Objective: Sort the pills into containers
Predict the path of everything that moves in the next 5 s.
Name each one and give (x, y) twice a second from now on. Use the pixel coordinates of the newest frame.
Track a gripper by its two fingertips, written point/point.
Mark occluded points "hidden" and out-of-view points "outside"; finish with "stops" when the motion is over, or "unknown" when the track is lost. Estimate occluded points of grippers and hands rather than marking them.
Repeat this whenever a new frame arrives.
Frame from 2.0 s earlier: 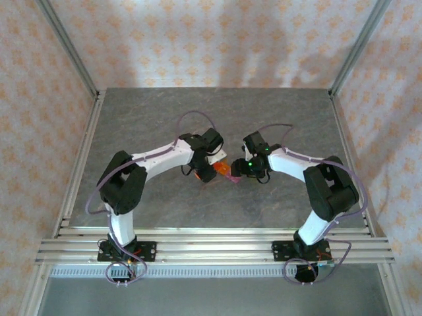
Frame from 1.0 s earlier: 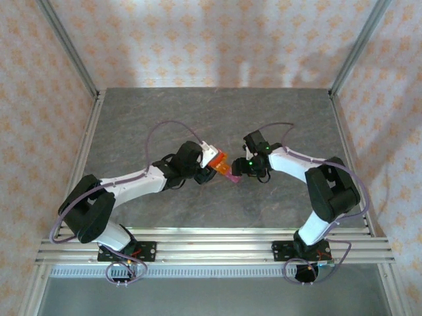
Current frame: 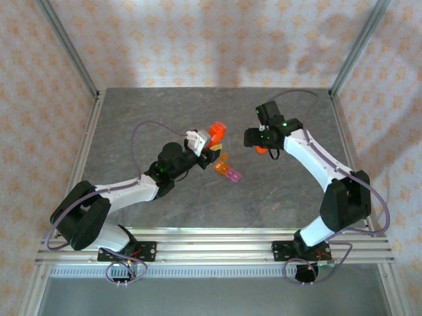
orange bottle cap: (262, 147) (262, 147) (262, 147) (262, 147) (262, 148) (262, 148) (260, 145) (255, 131) (250, 122) (243, 120) (238, 123)
robot's right gripper: (249, 141)/(268, 141) (258, 125)/(282, 130) (258, 133)/(276, 137) (256, 144)/(272, 146) (256, 147)/(269, 149) (257, 147)/(267, 149) (256, 144)/(264, 145) (253, 128)/(261, 130) (247, 117)/(255, 119) (239, 116)/(246, 118) (235, 123)/(242, 124)

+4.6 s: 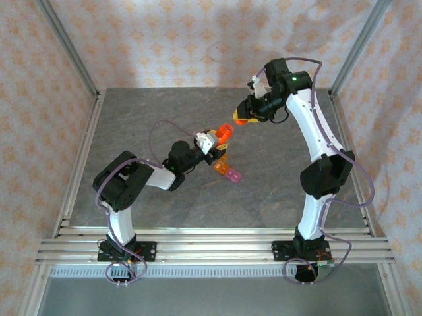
orange bottle cap: (241, 120) (237, 124) (232, 128) (232, 129) (233, 132) (232, 135) (231, 134) (230, 132) (229, 130) (227, 127) (227, 122)
robot's right gripper: (238, 118)/(245, 120) (234, 125)/(241, 126) (230, 129)/(237, 130) (229, 129)/(235, 130) (230, 132)/(236, 133) (228, 136)/(234, 138) (227, 135)/(234, 137) (220, 130)/(232, 134) (218, 113)/(233, 119) (232, 109)/(247, 116) (240, 110)/(254, 112)

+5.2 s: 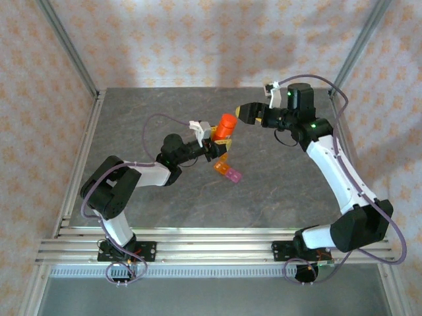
robot's right gripper: (237, 112)/(251, 113) (224, 117)/(237, 118) (225, 116)/(234, 116) (225, 116)/(232, 116) (220, 120)/(227, 121) (218, 120)/(227, 122) (219, 108)/(234, 113) (233, 106)/(249, 107) (227, 119)/(239, 117) (225, 120)/(235, 118) (225, 119)/(231, 118)

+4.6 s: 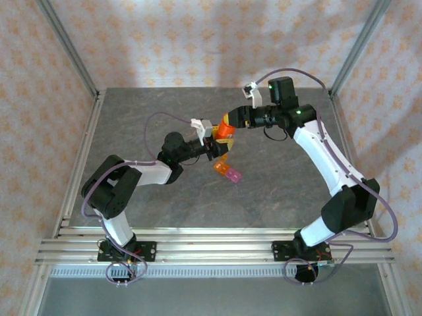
robot's left gripper: (228, 130)/(233, 139) (225, 129)/(230, 137) (219, 132)/(228, 140) (220, 130)/(229, 138) (221, 130)/(229, 138) (224, 129)/(229, 138) (227, 131)/(231, 139) (225, 130)/(230, 138) (216, 137)/(225, 144) (216, 135)/(224, 143) (220, 134)/(228, 142)
robot's right gripper: (226, 120)/(233, 119) (223, 118)/(230, 118) (221, 121)/(229, 123) (217, 117)/(230, 121) (223, 105)/(240, 109) (225, 114)/(237, 111) (224, 120)/(233, 117) (223, 119)/(230, 118) (219, 126)/(226, 127) (217, 124)/(227, 126) (217, 110)/(234, 113)

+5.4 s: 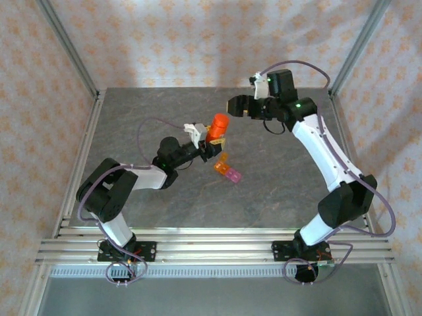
orange pill bottle: (217, 130) (222, 130) (222, 130) (221, 132) (219, 137) (217, 137) (219, 136) (224, 136) (218, 128) (222, 130) (221, 132)
orange bottle cap: (221, 120) (226, 120) (226, 120) (225, 122) (222, 127) (220, 127) (223, 126) (227, 126) (222, 118) (226, 119) (224, 122)
robot's left gripper: (218, 130)/(225, 138) (225, 131)/(229, 139) (226, 132)/(230, 140) (226, 131)/(230, 139) (219, 140)/(226, 147) (216, 138)/(225, 145) (218, 135)/(226, 142) (223, 136)/(230, 145) (221, 130)/(226, 138) (225, 132)/(230, 140) (226, 132)/(230, 140)
robot's right gripper: (228, 108)/(243, 109) (227, 122)/(239, 119) (224, 124)/(234, 122) (225, 122)/(231, 121) (220, 131)/(227, 131) (218, 129)/(225, 130) (214, 125)/(226, 126) (217, 114)/(232, 116) (228, 116)/(242, 115) (224, 120)/(236, 117) (223, 122)/(232, 119)

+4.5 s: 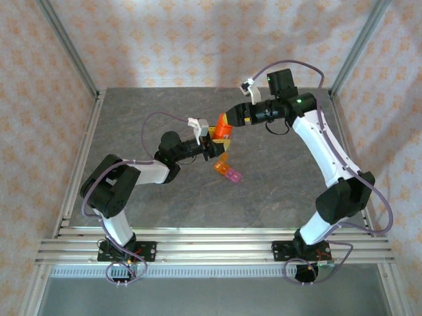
orange pill bottle: (222, 130) (221, 132) (219, 135) stops
orange bottle cap: (226, 119) (224, 122) (222, 124) (221, 127) (222, 127) (224, 127) (221, 123) stops
robot's left gripper: (225, 132)/(230, 140) (226, 132)/(230, 140) (225, 131)/(229, 139) (218, 137)/(226, 145) (218, 136)/(226, 144) (219, 134)/(227, 143) (218, 133)/(225, 142) (220, 132)/(225, 141) (221, 132)/(226, 141) (221, 133)/(226, 142) (218, 137)/(224, 145)
robot's right gripper: (224, 120)/(236, 117) (223, 122)/(232, 119) (224, 121)/(230, 120) (220, 128)/(227, 128) (219, 126)/(228, 127) (218, 117)/(233, 118) (231, 100)/(246, 100) (222, 115)/(234, 111) (217, 122)/(228, 117) (219, 123)/(226, 120) (219, 125)/(226, 125)

